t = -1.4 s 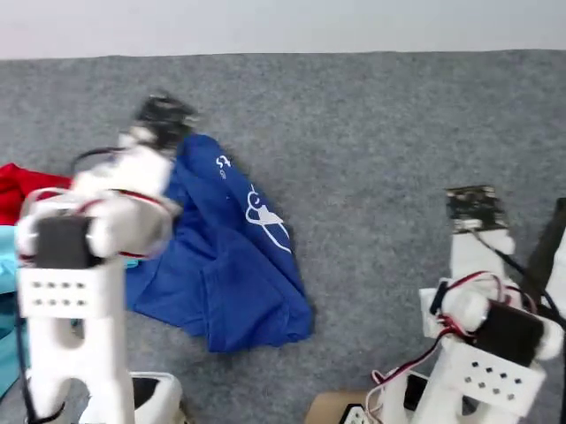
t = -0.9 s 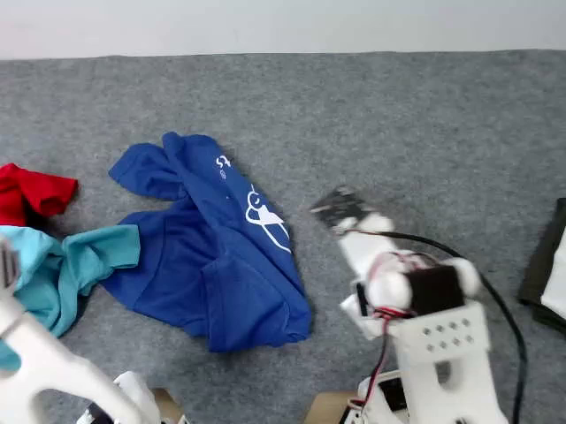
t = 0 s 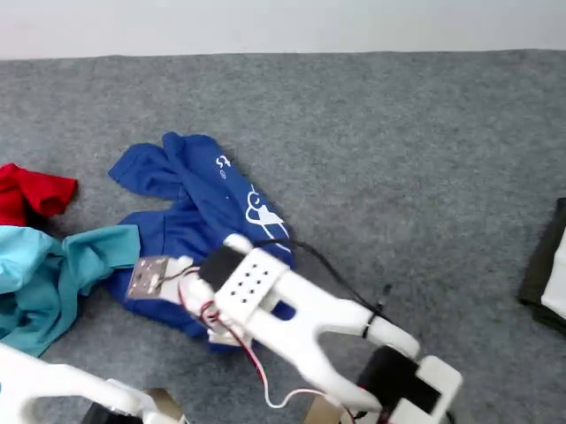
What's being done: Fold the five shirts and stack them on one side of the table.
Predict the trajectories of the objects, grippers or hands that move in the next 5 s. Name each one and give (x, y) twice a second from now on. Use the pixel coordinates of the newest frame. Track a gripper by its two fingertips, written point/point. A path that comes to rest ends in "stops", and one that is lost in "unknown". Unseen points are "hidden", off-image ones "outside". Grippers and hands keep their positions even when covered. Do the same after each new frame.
blue shirt: (215, 249) (213, 249) (212, 249) (215, 247) (222, 244) (229, 242) (237, 246) stops
right gripper: (203, 305)/(210, 284) (204, 303)/(210, 287) (205, 301)/(210, 289) (226, 288)/(231, 278) (260, 266)/(266, 257) (289, 252)/(297, 242) (292, 271)/(308, 250) (287, 296)/(301, 275) (287, 299)/(297, 285) (294, 282)/(300, 274) (304, 257)/(311, 250)

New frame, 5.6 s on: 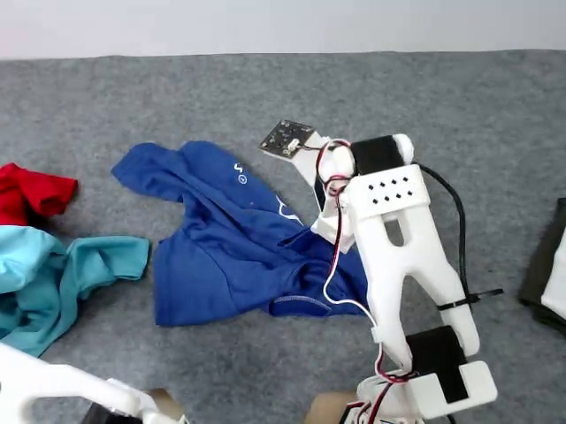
right gripper: (329, 234)/(346, 216) (328, 244)/(349, 226) (331, 253)/(352, 234) (317, 257)/(342, 239) (330, 246)/(354, 231) (340, 242)/(362, 227) (348, 239)/(368, 225) (350, 240)/(363, 230) (348, 233)/(357, 227) (354, 211)/(363, 205) (387, 248)/(397, 240)

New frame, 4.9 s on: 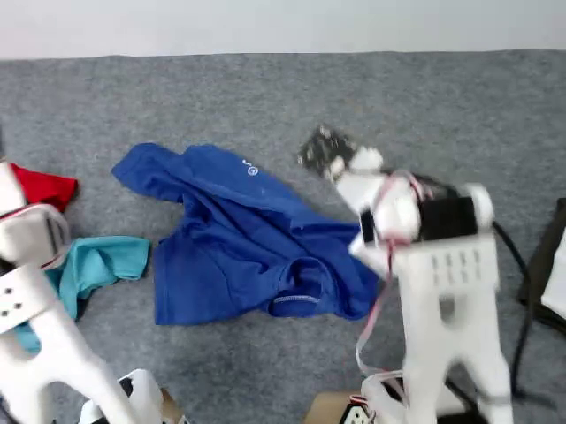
blue shirt: (246, 245) (248, 250) (248, 250) (248, 250) (248, 250) (248, 250) (248, 250) (251, 241) (255, 232) (259, 226) (262, 225)
left gripper: (42, 228)/(13, 238) (154, 188)/(108, 181) (194, 196)/(144, 181) (181, 193)/(148, 174) (168, 189)/(152, 168) (190, 204)/(180, 175) (191, 201)/(186, 186) (188, 187)/(183, 174) (186, 172)/(181, 162) (196, 171)/(192, 162) (209, 175)/(205, 167)
right gripper: (383, 236)/(393, 228) (402, 294)/(412, 286) (404, 292)/(414, 284) (406, 291)/(415, 283) (407, 290)/(416, 282) (408, 289)/(417, 281) (408, 289)/(417, 281) (408, 289)/(417, 281) (408, 289)/(417, 281) (408, 289)/(417, 281) (412, 287)/(421, 279)

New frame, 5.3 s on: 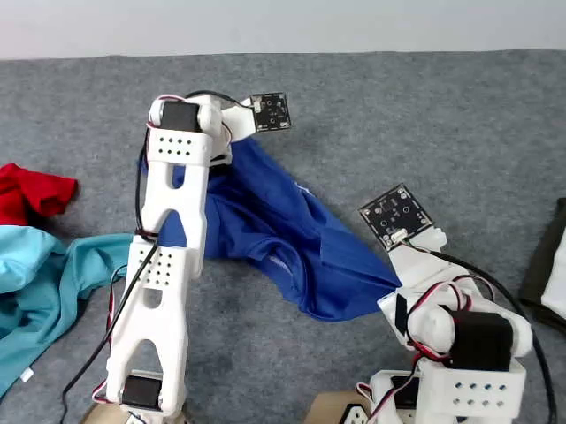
blue shirt: (264, 225) (265, 228) (268, 222) (264, 200) (268, 206) (270, 209) (268, 194) (262, 164) (262, 157) (275, 165) (287, 172)
left gripper: (213, 173)/(209, 165) (224, 183)/(220, 175) (221, 167)/(218, 159) (210, 134)/(204, 126) (205, 120)/(199, 114) (203, 112)/(195, 106) (193, 85)/(184, 79) (149, 29)/(135, 25) (88, 14)/(72, 11) (45, 31)/(36, 29) (2, 49)/(0, 46)
right gripper: (416, 284)/(424, 276) (417, 274)/(426, 266) (418, 273)/(426, 265) (421, 264)/(430, 256) (427, 261)/(436, 253) (432, 257)/(442, 249) (446, 233)/(457, 225) (475, 184)/(487, 176) (495, 157)/(508, 148) outside outside

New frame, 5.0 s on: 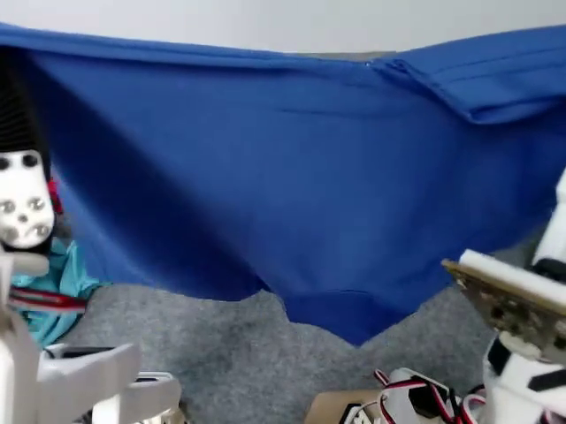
blue shirt: (287, 172) (307, 221) (318, 248) (317, 256) (311, 242) (306, 246) (306, 237) (305, 213) (298, 231) (296, 235) (296, 239)
left gripper: (2, 49)/(0, 46) (15, 135)/(6, 132) (24, 179)/(11, 176) (25, 189)/(11, 185) (99, 170)/(88, 166) (149, 149)/(136, 144) (154, 135)/(143, 131) (183, 95)/(173, 90) (196, 95)/(184, 89) (203, 132)/(171, 121) (202, 168)/(169, 158)
right gripper: outside outside outside outside (555, 143)/(564, 132) (478, 123)/(492, 113) (461, 111)/(474, 99) (466, 87)/(479, 78) (471, 64)/(505, 49) (457, 110)/(501, 91) (382, 147)/(415, 132)

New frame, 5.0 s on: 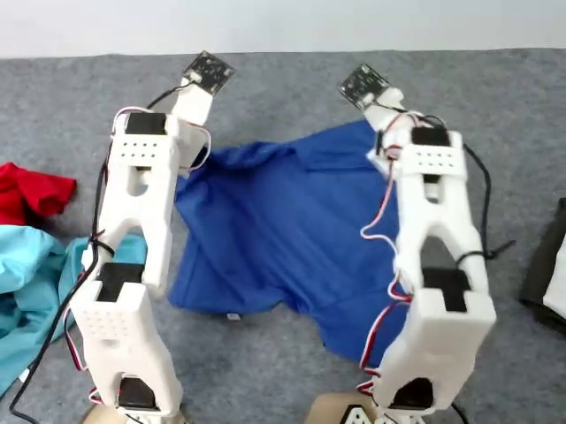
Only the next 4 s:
left gripper: (202, 168)/(169, 158) (202, 174)/(169, 162) (202, 179)/(174, 168) (202, 185)/(179, 174) (202, 190)/(184, 180) (201, 196)/(187, 187) (200, 201)/(191, 194) (200, 200)/(191, 194) (202, 146)/(193, 140)
right gripper: (382, 147)/(415, 132) (364, 142)/(395, 137) (365, 143)/(389, 139) (365, 144)/(383, 141) (368, 144)/(380, 141) (380, 140)/(392, 137) (393, 135)/(404, 132) (408, 140)/(418, 136) (442, 133)/(454, 129)

